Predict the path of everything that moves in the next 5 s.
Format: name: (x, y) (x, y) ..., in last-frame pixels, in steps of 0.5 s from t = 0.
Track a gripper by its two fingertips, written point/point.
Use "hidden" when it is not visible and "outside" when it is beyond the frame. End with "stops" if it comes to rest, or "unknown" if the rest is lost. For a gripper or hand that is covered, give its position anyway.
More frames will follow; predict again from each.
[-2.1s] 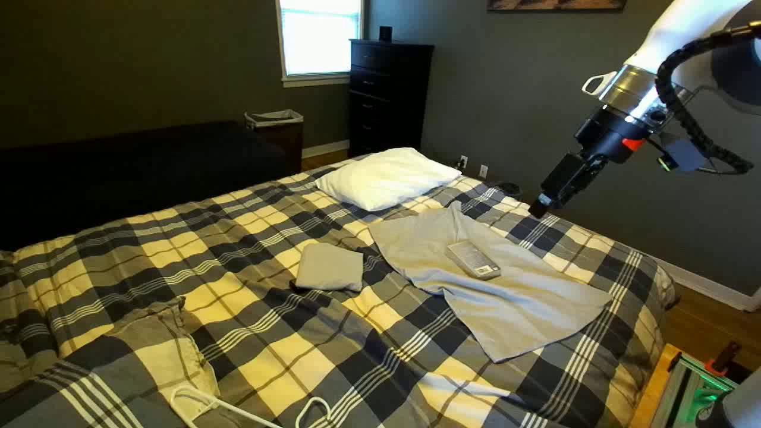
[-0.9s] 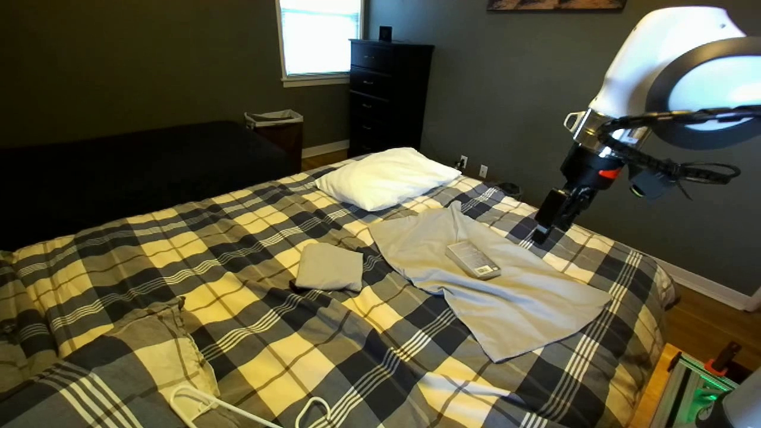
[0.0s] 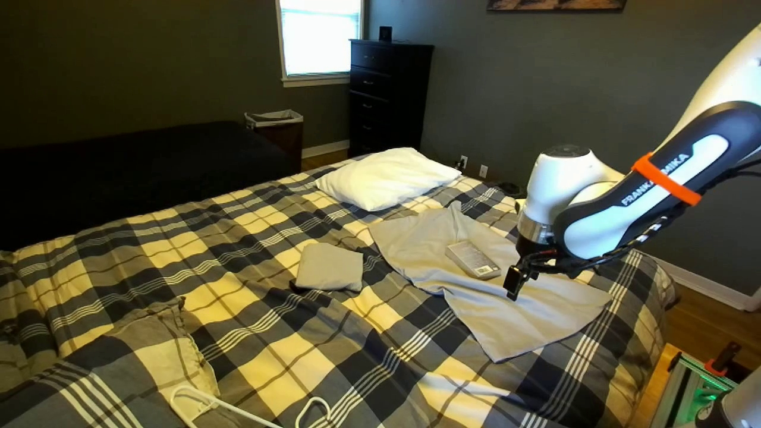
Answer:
gripper: (531, 277)/(512, 297) (525, 312)/(505, 329) (522, 317)/(506, 339) (516, 331)/(503, 357) (509, 341)/(498, 367) (496, 346)/(490, 365) (491, 352)/(490, 353) (495, 327)/(495, 327) (495, 330)/(495, 330) (496, 332)/(496, 332) (489, 318)/(489, 319)

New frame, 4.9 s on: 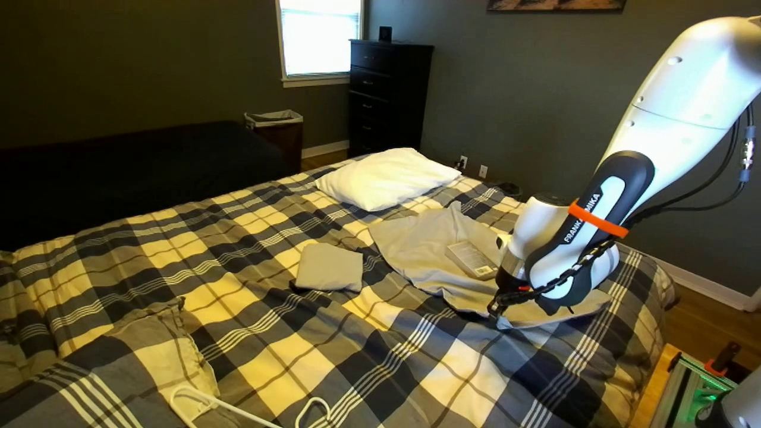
gray pillowcase: (482, 269) (479, 265) (478, 261) (474, 254) (474, 253) (473, 252) (470, 247) (466, 247) stops
gripper: (493, 320)/(492, 321) (487, 303)/(487, 304) (497, 260)/(497, 261) (493, 217)/(493, 217) (488, 211)/(487, 211) (484, 204)/(483, 204) (481, 189)/(481, 189) (476, 188)/(475, 188) (478, 187)/(467, 183) (484, 179)/(462, 171) (516, 188)/(492, 183)

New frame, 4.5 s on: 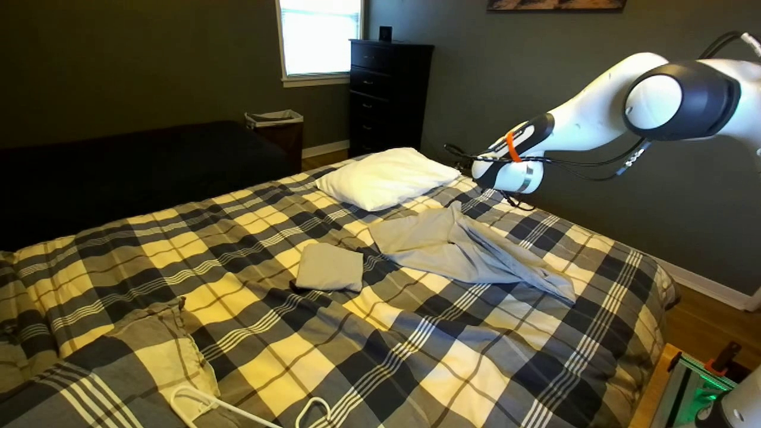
gripper: (483, 179)/(462, 171) (519, 189)/(496, 184) (544, 206)/(517, 202) (580, 210)/(550, 208) (586, 219)/(556, 218) (597, 250)/(566, 253) (595, 262)/(566, 264) (592, 265)/(566, 268) (589, 271)/(561, 268) (588, 276)/(559, 271) (575, 286)/(554, 281)

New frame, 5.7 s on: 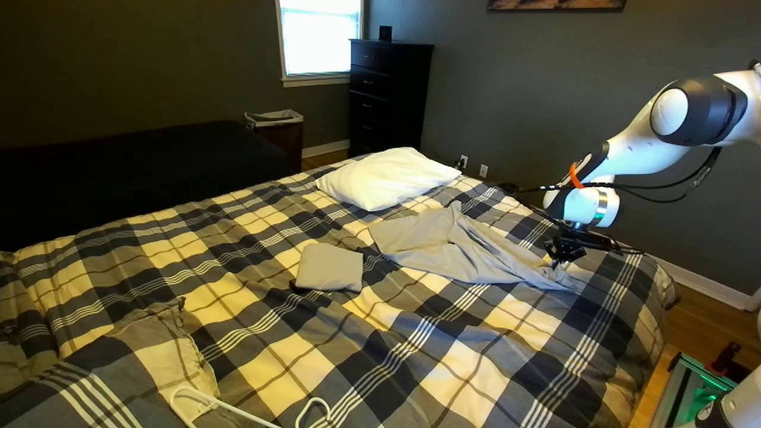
gray pillowcase: (464, 250) (462, 246) (452, 244) (438, 241) stops
gripper: (556, 268)/(556, 268) (542, 244)/(541, 243) (498, 227)/(498, 227) (449, 202)/(448, 202) (449, 212)/(443, 209) (464, 209)/(450, 201) (491, 208)/(475, 201) (514, 219)/(496, 213) (534, 234)/(513, 232) (526, 249)/(506, 245) (521, 262)/(502, 253)

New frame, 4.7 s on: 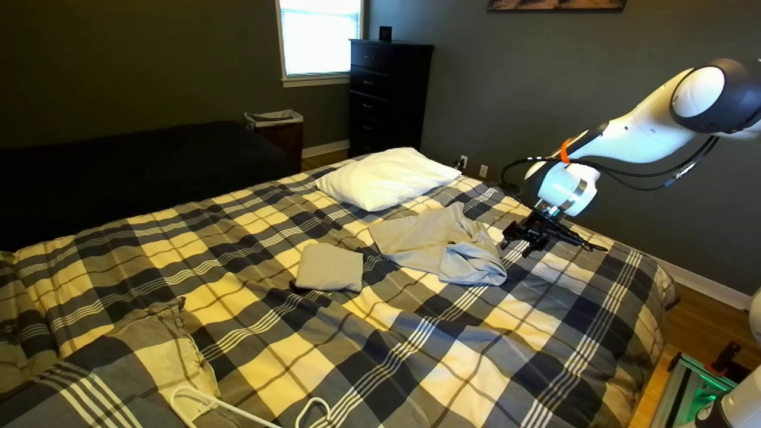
gray pillowcase: (441, 244) (441, 244) (441, 244) (439, 244) (438, 244) (446, 253) (466, 286) (472, 298) stops
gripper: (524, 257)/(504, 250) (513, 264)/(497, 253) (506, 272)/(492, 258) (492, 273)/(481, 260) (481, 268)/(475, 262) (488, 273)/(484, 270) (507, 304)/(504, 301) (517, 287)/(513, 287) (517, 228)/(509, 230) (509, 221)/(498, 224) (507, 220)/(499, 225)

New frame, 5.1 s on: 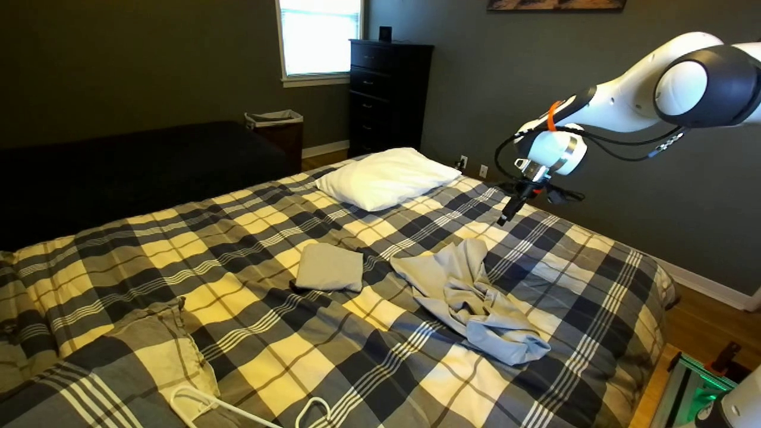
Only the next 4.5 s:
gripper: (508, 221)/(501, 226) (514, 223)/(513, 227) (506, 217)/(505, 224) (483, 230)/(485, 240) (479, 238)/(480, 246) (477, 248)/(478, 251) (479, 248)/(479, 248) (480, 254)/(481, 254) (486, 269)/(487, 269) (499, 270)/(499, 270)

